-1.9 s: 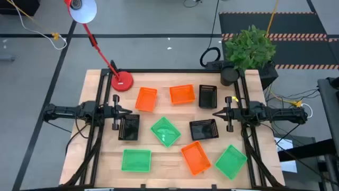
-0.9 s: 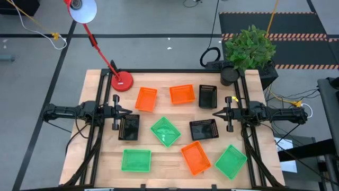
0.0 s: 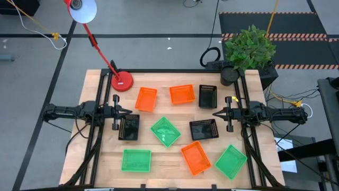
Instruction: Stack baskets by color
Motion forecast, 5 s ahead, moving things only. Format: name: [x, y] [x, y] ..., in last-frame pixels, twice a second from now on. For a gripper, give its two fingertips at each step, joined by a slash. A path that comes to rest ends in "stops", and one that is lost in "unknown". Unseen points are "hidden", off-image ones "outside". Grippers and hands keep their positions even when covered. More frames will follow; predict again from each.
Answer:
robot's right gripper: [212, 115]/[212, 115] [212, 116]/[212, 116] [212, 115]/[212, 115] [212, 115]/[212, 115] [212, 116]/[212, 116] [213, 113]/[213, 113] [216, 106]/[216, 106] [213, 101]/[213, 101] [214, 96]/[214, 96] [211, 91]/[211, 91] [206, 95]/[206, 95]

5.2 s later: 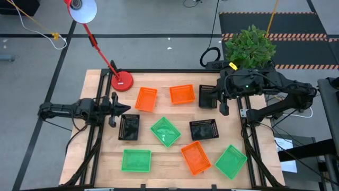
green plastic basket: [165, 132] [165, 132] [165, 132] [165, 132] [165, 132] [164, 132] [162, 132] [161, 132] [143, 140] [136, 151] [136, 154]
robot's left gripper: [131, 108]/[131, 108] [134, 108]/[134, 109] [139, 111]/[139, 112] [149, 123]/[149, 124] [157, 134]/[154, 140] [160, 135]/[158, 140] [160, 139]/[159, 140] [159, 140]/[159, 140] [143, 148]/[143, 149] [136, 162]/[136, 163] [137, 168]/[137, 168]
robot's right gripper: [205, 95]/[205, 95] [204, 98]/[204, 98] [202, 106]/[202, 106] [199, 119]/[199, 119] [198, 122]/[198, 122] [199, 124]/[199, 124] [199, 124]/[199, 124] [199, 124]/[199, 124] [201, 123]/[201, 123] [198, 122]/[198, 122] [194, 122]/[194, 122]

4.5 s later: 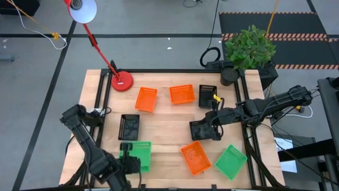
green plastic basket: [136, 152] [136, 154] [136, 156] [136, 158] stops
robot's left gripper: [136, 163]/[136, 163] [137, 168]/[137, 168] [137, 168]/[137, 168] [137, 167]/[137, 169] [136, 166]/[137, 171] [140, 153]/[140, 160] [142, 121]/[143, 124] [144, 112]/[144, 113] [147, 109]/[147, 110] [147, 108]/[147, 109] [144, 110]/[145, 114]
robot's right gripper: [198, 122]/[198, 122] [194, 122]/[194, 122] [194, 122]/[194, 122] [194, 122]/[194, 122] [195, 122]/[195, 122] [195, 122]/[195, 122] [194, 121]/[194, 121] [191, 107]/[191, 107] [185, 105]/[185, 105] [184, 106]/[184, 106] [184, 109]/[184, 109]

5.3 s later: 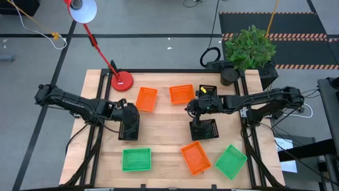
black plastic basket: [129, 127] [129, 127] [129, 127] [129, 126] [130, 126] [133, 126] [142, 121] [157, 109] [168, 103] stops
robot's left gripper: [135, 115]/[137, 119] [127, 114]/[128, 119] [128, 115]/[129, 118] [130, 117]/[130, 118] [129, 110]/[132, 116] [132, 114]/[132, 116] [137, 111]/[137, 112] [149, 93]/[149, 93] [162, 93]/[162, 94] stops
robot's right gripper: [185, 109]/[185, 109] [185, 110]/[185, 110] [184, 111]/[184, 111] [184, 111]/[184, 111] [185, 111]/[185, 111] [185, 111]/[185, 111] [182, 109]/[182, 109] [174, 108]/[175, 104] [176, 99]/[179, 94] [176, 97]/[177, 96] [174, 101]/[177, 96]

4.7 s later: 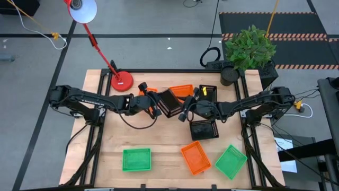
black plastic basket: [170, 103] [171, 104] [173, 103] [182, 96] [193, 92] [203, 88] [208, 88] [208, 93] [208, 96] [207, 97] [206, 98]
robot's left gripper: [162, 93]/[162, 94] [163, 94]/[163, 94] [165, 94]/[167, 99] [157, 90]/[161, 99] stops
robot's right gripper: [175, 99]/[176, 97] [175, 99]/[177, 95] [176, 97]/[177, 96] [188, 90]/[188, 90] [205, 82]/[205, 82] [213, 81]/[213, 81] [215, 87]/[215, 87] [215, 93]/[215, 93] [215, 96]/[215, 96] [213, 96]/[214, 96] [212, 94]/[214, 94]

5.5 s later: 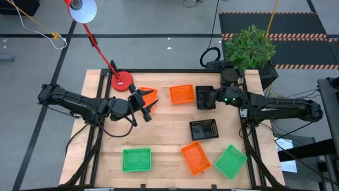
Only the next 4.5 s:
robot's left gripper: [154, 91]/[159, 100] [157, 92]/[160, 101] [172, 101]/[173, 104] [175, 106]/[175, 106] [172, 103]/[172, 103] [170, 101]/[170, 102] [167, 105]/[167, 106] [167, 110]/[167, 111] stops
robot's right gripper: [205, 90]/[207, 89] [199, 93]/[201, 90] [200, 95]/[201, 92] [200, 95]/[201, 92] [200, 96]/[201, 92] [200, 96]/[201, 93] [200, 110]/[201, 107] [207, 129]/[207, 126] [213, 136]/[212, 133] [213, 139]/[212, 132]

